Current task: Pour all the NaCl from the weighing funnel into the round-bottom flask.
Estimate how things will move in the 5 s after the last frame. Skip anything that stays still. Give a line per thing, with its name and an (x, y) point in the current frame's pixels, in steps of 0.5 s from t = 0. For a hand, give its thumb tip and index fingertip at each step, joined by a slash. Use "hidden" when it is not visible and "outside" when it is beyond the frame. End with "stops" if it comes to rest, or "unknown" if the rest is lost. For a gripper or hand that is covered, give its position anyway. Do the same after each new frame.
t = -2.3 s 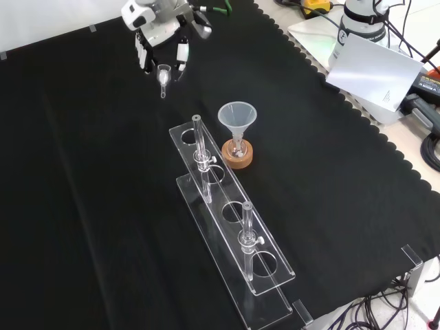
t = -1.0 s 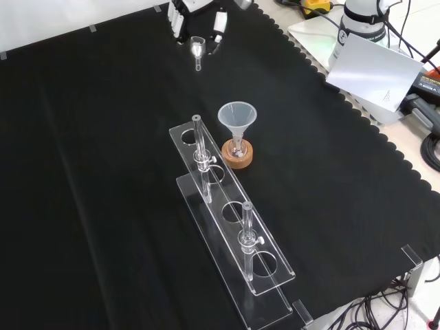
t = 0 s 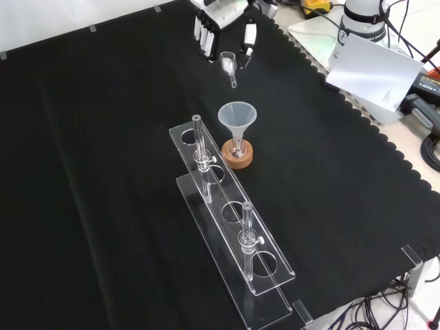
glass weighing funnel: (230, 67) (230, 76) (229, 78) (228, 79) (229, 80) (229, 81) (229, 80) (228, 80) (228, 80) (226, 73) (226, 72)
five-fingered robot hand: (241, 68)/(213, 61) (242, 76)/(215, 72) (241, 77)/(214, 74) (241, 78)/(213, 76) (242, 79)/(214, 79) (242, 79)/(214, 80) (241, 78)/(212, 80) (240, 78)/(211, 79) (239, 77)/(210, 79) (238, 70)/(208, 71) (238, 69)/(209, 70)

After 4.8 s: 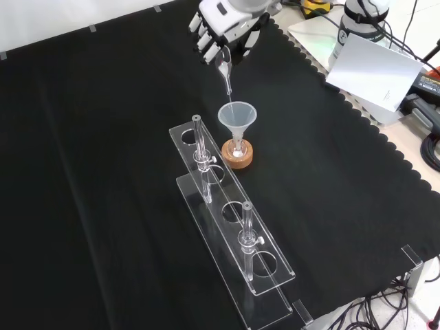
glass weighing funnel: (224, 66) (228, 80) (230, 83) (231, 85) (232, 86) (231, 87) (230, 86) (229, 84) (225, 80) (220, 74) (215, 68)
five-fingered robot hand: (236, 64)/(207, 63) (240, 77)/(211, 80) (242, 78)/(214, 84) (244, 79)/(217, 86) (245, 79)/(218, 88) (244, 80)/(218, 88) (244, 80)/(217, 88) (241, 78)/(213, 85) (237, 77)/(208, 80) (232, 73)/(203, 72) (227, 69)/(198, 65)

